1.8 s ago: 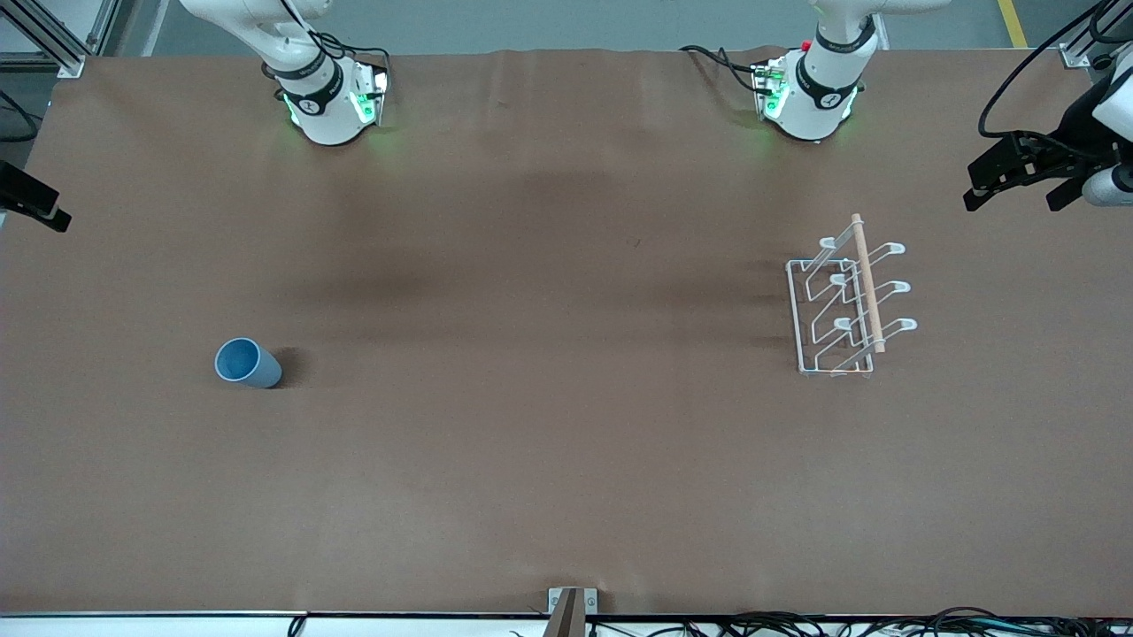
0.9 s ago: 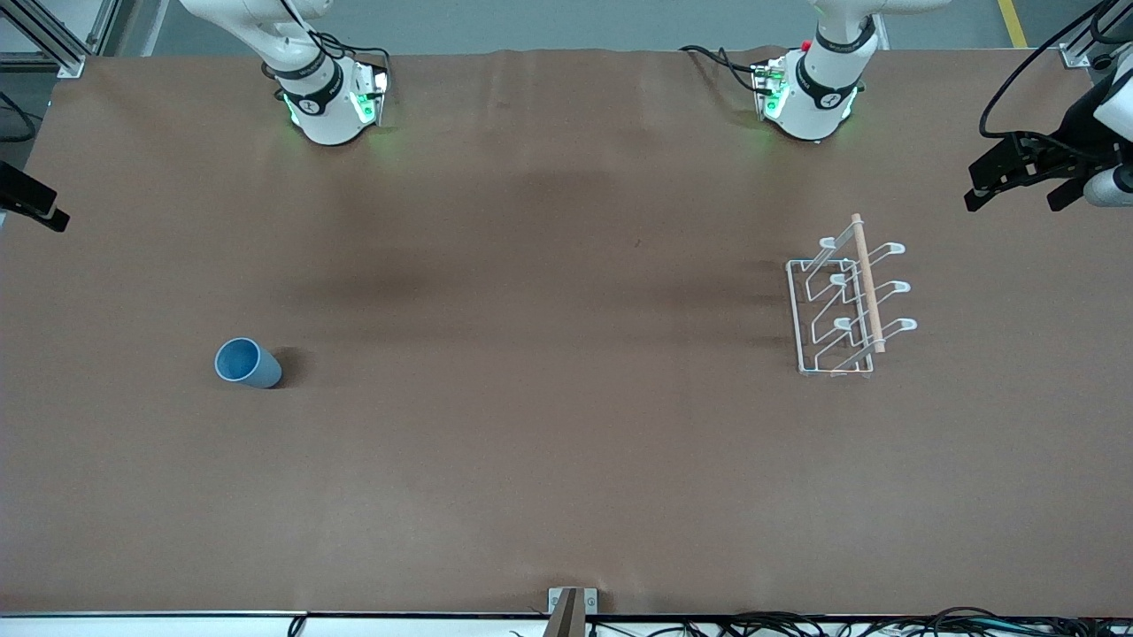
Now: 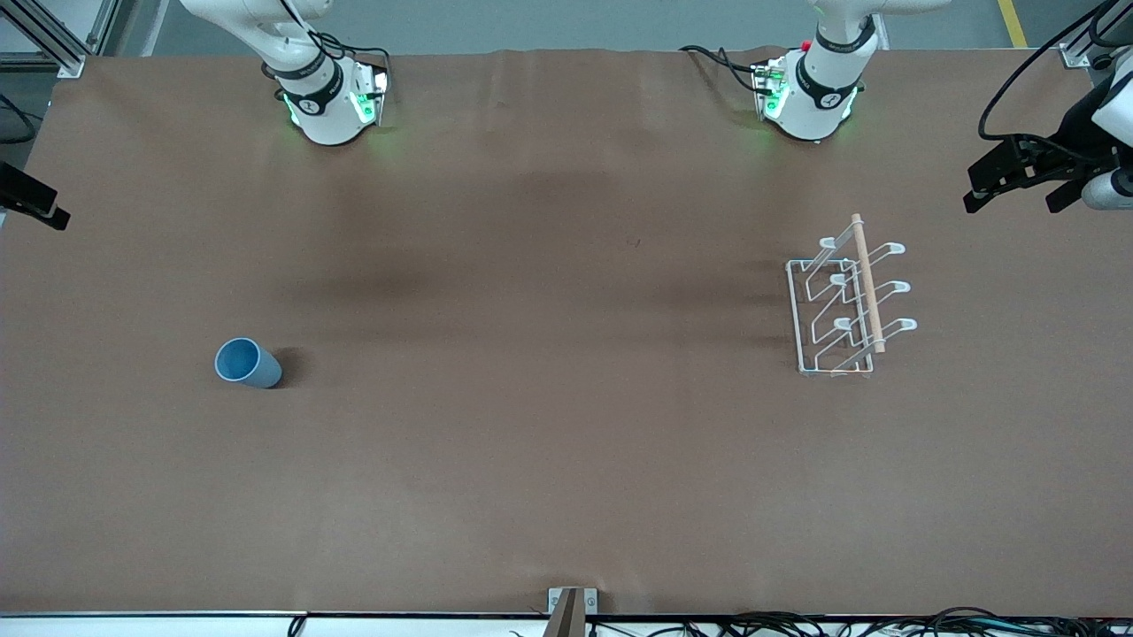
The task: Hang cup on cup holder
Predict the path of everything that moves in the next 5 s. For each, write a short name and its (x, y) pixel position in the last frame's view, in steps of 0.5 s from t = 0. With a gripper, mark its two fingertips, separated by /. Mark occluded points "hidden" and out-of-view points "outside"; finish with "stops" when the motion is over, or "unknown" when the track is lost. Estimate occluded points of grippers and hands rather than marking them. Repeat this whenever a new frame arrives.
blue cup: (248, 363) (248, 363) (248, 363) (248, 363) (248, 363) (248, 363) (248, 364) (244, 359) (308, 313) (420, 262) (513, 230)
robot's left gripper: (969, 207)/(1046, 207) (967, 210)/(1043, 210) (966, 211)/(1042, 211) (966, 211)/(1042, 211) (966, 211)/(1042, 211) (965, 212)/(1041, 212) (962, 216)/(1037, 216) (960, 217)/(1035, 217) (961, 217)/(1035, 217) (955, 210)/(1033, 225) (865, 192)/(920, 245)
robot's right gripper: outside/(62, 222) (51, 267)/(118, 271) (145, 333)/(201, 333) (180, 355)/(230, 354) (202, 364)/(248, 363) (215, 365)/(247, 364) (227, 368)/(230, 368) (222, 362)/(225, 362) (278, 319)/(280, 319) (401, 269)/(402, 268) (505, 232)/(506, 232)

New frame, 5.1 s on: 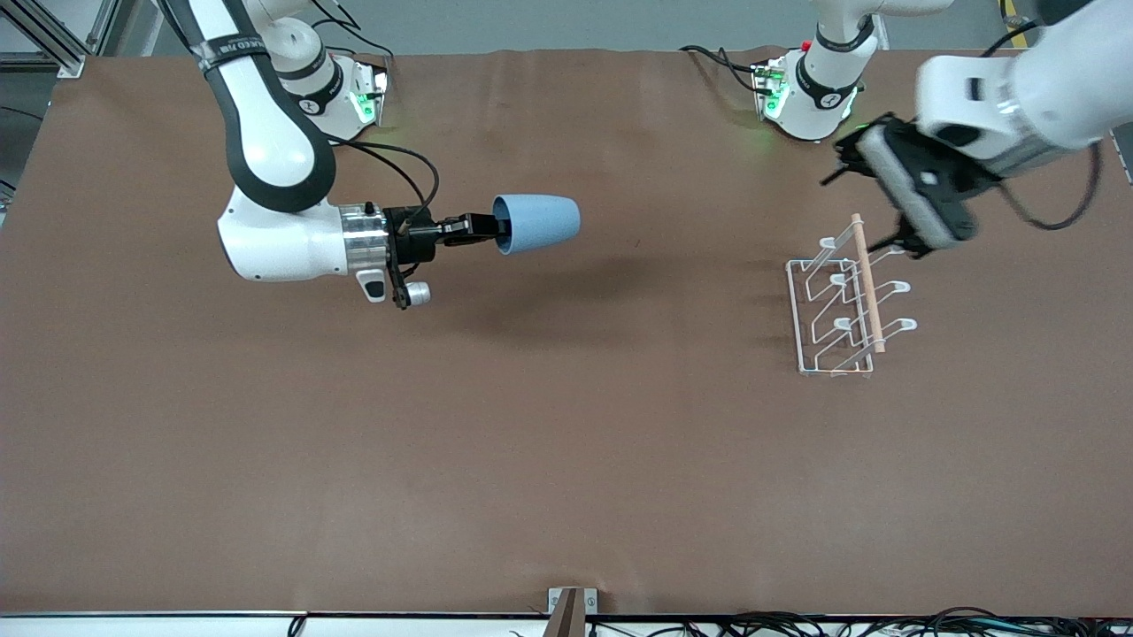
blue cup: (535, 223) (566, 209) (565, 209) (565, 209) (563, 213) (566, 216) (582, 221) (667, 229) (758, 237) (834, 262) (845, 302)
robot's left gripper: (830, 186)/(875, 246) (663, 139)/(679, 203) (598, 159)/(609, 219) (569, 183)/(583, 242) (560, 189)/(572, 237) (562, 190)/(573, 238) (576, 198)/(587, 245) (673, 205)/(683, 250) (762, 214)/(772, 258) (834, 240)/(842, 284) (850, 285)/(851, 329)
robot's right gripper: (520, 226)/(521, 226) (552, 210)/(553, 210) (551, 211)/(552, 211) (551, 212)/(552, 211) (549, 216)/(550, 216) (550, 216)/(551, 215) (540, 214)/(555, 208) (488, 245)/(506, 239) (331, 294)/(363, 289) (185, 315)/(236, 311) (103, 279)/(163, 280)

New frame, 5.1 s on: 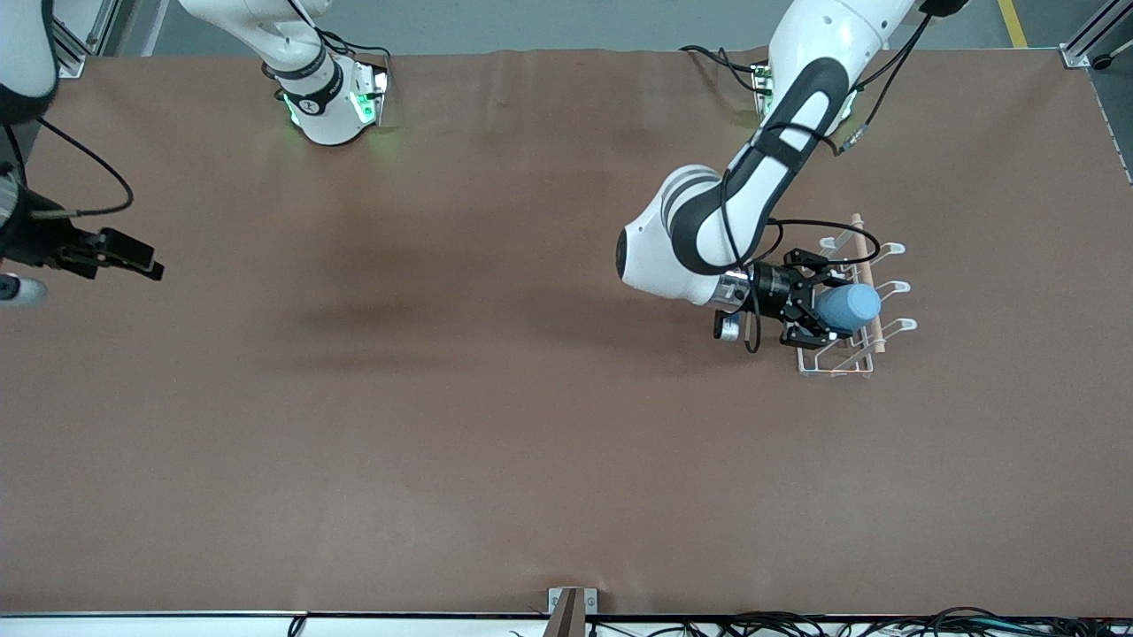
blue cup: (844, 308) (858, 320) (850, 320) (849, 322) (838, 327) (826, 332) stops
robot's left gripper: (852, 289)/(852, 333) (869, 298)/(866, 343) (861, 300)/(859, 342) (861, 302)/(860, 344) (856, 298)/(856, 348) (858, 300)/(860, 352) (860, 290)/(882, 339) (859, 264)/(915, 298) (895, 274)/(974, 284) (954, 230)/(1035, 232) (988, 190)/(1071, 194)
robot's right gripper: (96, 271)/(156, 273) (11, 230)/(75, 240) (7, 210)/(74, 222) outside/(59, 222) outside/(62, 221) outside/(67, 221) outside/(66, 222) outside/(57, 221) outside/(48, 227) stops

